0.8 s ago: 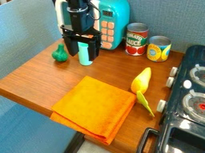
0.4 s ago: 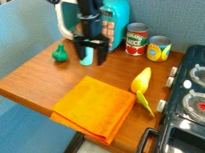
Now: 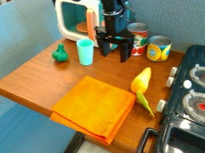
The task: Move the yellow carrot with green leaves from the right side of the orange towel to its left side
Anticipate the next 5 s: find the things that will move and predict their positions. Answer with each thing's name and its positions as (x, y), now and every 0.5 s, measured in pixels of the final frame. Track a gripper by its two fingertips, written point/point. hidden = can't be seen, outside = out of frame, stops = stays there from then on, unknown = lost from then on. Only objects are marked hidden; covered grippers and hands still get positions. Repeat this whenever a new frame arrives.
yellow carrot with green leaves: (142, 87) (142, 87) (140, 86) (136, 84) (132, 82) (124, 81) (98, 82) (67, 79) (47, 78) (44, 81) (41, 84)
black robot gripper: (105, 56)/(123, 62) (123, 67)/(142, 74) (132, 73)/(151, 80) (130, 72)/(147, 78) (128, 70)/(143, 76) (121, 69)/(135, 75) (96, 71)/(110, 77) (66, 70)/(79, 76) (46, 71)/(59, 77) (42, 75)/(55, 80) (38, 78)/(50, 84)

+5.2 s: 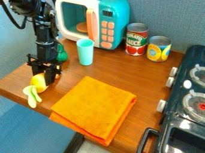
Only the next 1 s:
yellow carrot with green leaves: (39, 85) (44, 86) (47, 86)
black robot gripper: (37, 80)/(49, 85) (41, 73)/(58, 80) (56, 58)/(73, 65)

